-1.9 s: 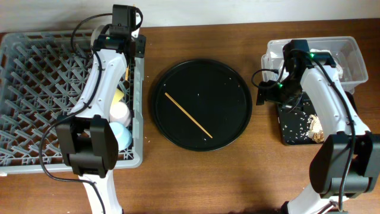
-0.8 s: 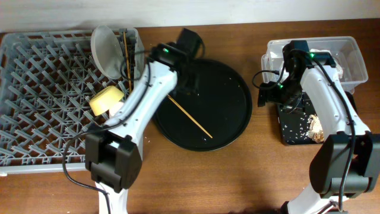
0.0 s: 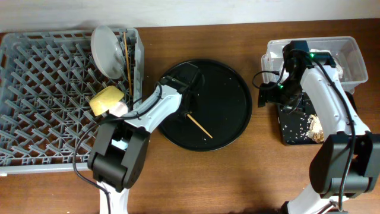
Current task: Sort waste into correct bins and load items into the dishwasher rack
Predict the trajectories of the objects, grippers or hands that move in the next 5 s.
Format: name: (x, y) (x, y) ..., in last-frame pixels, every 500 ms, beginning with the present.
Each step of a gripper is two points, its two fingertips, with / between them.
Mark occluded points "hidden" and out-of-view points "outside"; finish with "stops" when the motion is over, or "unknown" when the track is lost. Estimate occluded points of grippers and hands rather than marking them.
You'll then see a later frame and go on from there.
wooden chopstick: (189, 115) (186, 117) (190, 108) (163, 66) (134, 61) (128, 63) stops
robot's left gripper: (175, 112)/(189, 107) (183, 111)/(183, 111) (189, 99)/(189, 99) (142, 51)/(142, 51) (114, 49)/(133, 50) (102, 31)/(134, 32) (99, 30)/(132, 31) stops
robot's right gripper: (259, 106)/(285, 112) (259, 106)/(285, 112) (260, 106)/(286, 112) (260, 106)/(286, 112) (260, 106)/(286, 112) (263, 94)/(288, 98) (278, 100)/(314, 102) (287, 79)/(325, 80) (281, 119)/(315, 119) (274, 122)/(306, 121) (266, 129)/(296, 128)

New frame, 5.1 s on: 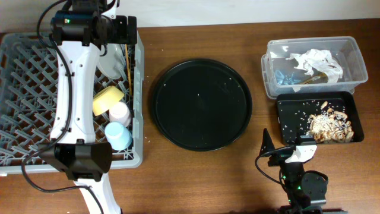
robot's left gripper: (99, 30)/(132, 31) (99, 30)/(132, 32) (95, 76)/(129, 78) (93, 132)/(126, 130) (92, 138)/(125, 135) stops

